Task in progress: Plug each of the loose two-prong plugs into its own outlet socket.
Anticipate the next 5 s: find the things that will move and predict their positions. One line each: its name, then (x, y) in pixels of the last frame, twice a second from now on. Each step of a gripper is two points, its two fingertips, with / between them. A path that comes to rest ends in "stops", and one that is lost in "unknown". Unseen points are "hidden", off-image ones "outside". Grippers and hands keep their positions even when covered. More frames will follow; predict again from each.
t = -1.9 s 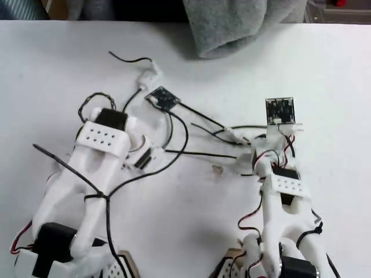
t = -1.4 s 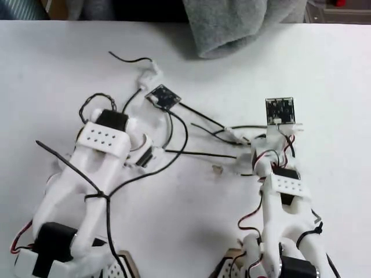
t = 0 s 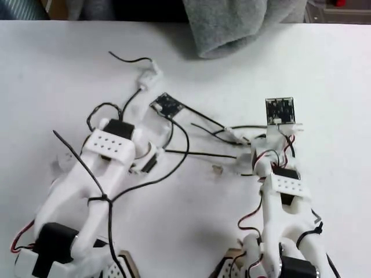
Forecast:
white outlet socket with black cord: (149, 79) (149, 79) (149, 79) (149, 79) (149, 79) (149, 79) (149, 79) (149, 79) (149, 79) (149, 79) (141, 73)
left gripper: (126, 160)/(141, 171) (125, 161)/(140, 172) (124, 161)/(139, 173) (123, 163)/(139, 174) (126, 165)/(144, 177) (128, 167)/(148, 181) (130, 168)/(152, 181) (133, 162)/(154, 174) (138, 158)/(155, 168) (119, 102)/(134, 107) (114, 94)/(129, 98)

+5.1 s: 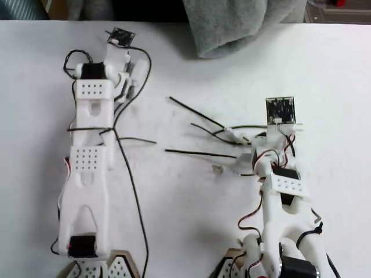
white outlet socket with black cord: hidden hidden (72, 159) (72, 159) (72, 159) hidden hidden hidden hidden hidden (115, 144)
left gripper: (114, 95)/(129, 99) (60, 103)/(80, 103) (7, 110)/(31, 107) (38, 163)/(62, 156) (42, 173)/(65, 174) (60, 164)/(81, 168) (78, 155)/(97, 162) (98, 148)/(115, 156) (114, 147)/(135, 151) (101, 142)/(127, 143) (88, 137)/(119, 136)

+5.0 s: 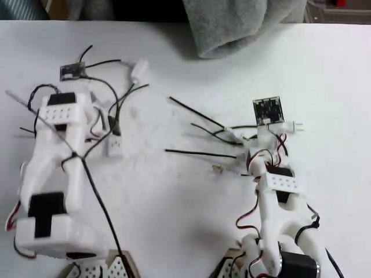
white outlet socket with black cord: (115, 144) (115, 144) (117, 144) (119, 141) (138, 139) (149, 141) (151, 144) (153, 147) (153, 148) (144, 147) (131, 143)
left gripper: (88, 137)/(119, 136) (77, 142)/(110, 139) (90, 139)/(120, 138) (108, 148)/(139, 151) (125, 145)/(156, 151) (133, 142)/(163, 150) (132, 141)/(162, 149) (131, 140)/(161, 148) (134, 145)/(163, 153) (132, 145)/(154, 149) (119, 140)/(142, 141)

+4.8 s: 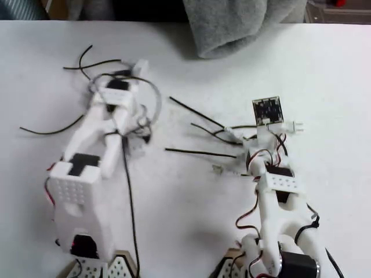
white outlet socket with black cord: (136, 145) (123, 140) stops
left gripper: (125, 141)/(147, 143) (110, 138)/(133, 137) (103, 133)/(126, 131) (96, 128)/(119, 125) (90, 124)/(114, 120) stops
right gripper: (254, 163)/(265, 162) (254, 163)/(265, 162) (243, 165)/(251, 159) (232, 167)/(236, 156) (223, 170)/(224, 155) (224, 177)/(225, 161) (222, 177)/(226, 161) (223, 181)/(227, 164) (223, 180)/(228, 164) (222, 177)/(227, 165) (222, 175)/(227, 166)

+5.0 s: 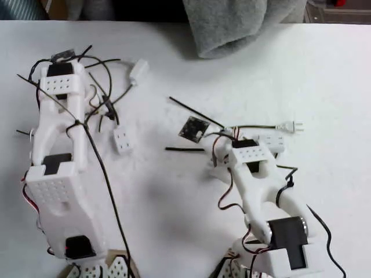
white two-prong plug with black cord: hidden hidden (219, 104) (219, 123) (216, 123) (211, 126) (208, 127) (208, 127) (208, 127) hidden (195, 135)
left gripper: (90, 124)/(114, 120) (90, 124)/(114, 120) (90, 124)/(114, 120) (97, 120)/(122, 119) (129, 89)/(157, 92) (144, 77)/(174, 81) (158, 74)/(189, 81) (168, 79)/(198, 89) (184, 80)/(206, 88) (190, 99)/(217, 112) (187, 112)/(212, 128)
right gripper: (222, 175)/(227, 166) (220, 145)/(228, 137) (209, 107)/(223, 101) (209, 118)/(223, 113) (206, 118)/(219, 115) (201, 121)/(213, 117) (198, 123)/(210, 119) (198, 123)/(210, 119) (196, 125)/(208, 120) (187, 130)/(199, 126) (186, 131)/(198, 127)

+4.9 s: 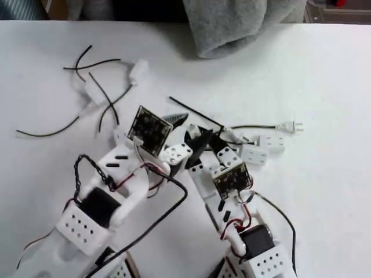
white two-prong plug with black cord: (195, 134) (195, 138) (195, 142) (196, 143) (196, 144) (195, 144) hidden hidden hidden hidden hidden
left gripper: (188, 114)/(213, 129) (181, 108)/(206, 122) (175, 103)/(200, 115) (176, 103)/(200, 114) (174, 104)/(199, 115) (168, 102)/(192, 112) (167, 108)/(190, 118) (141, 100)/(166, 106) (135, 104)/(160, 109) (130, 108)/(155, 111) (130, 108)/(155, 111)
right gripper: (187, 130)/(198, 126) (186, 134)/(197, 129) (185, 137)/(196, 132) (186, 138)/(196, 133) (186, 139)/(196, 135) (188, 138)/(197, 134) (194, 131)/(198, 129) (203, 127)/(208, 126) (207, 144)/(212, 140) (211, 160)/(216, 156) (215, 177)/(222, 172)

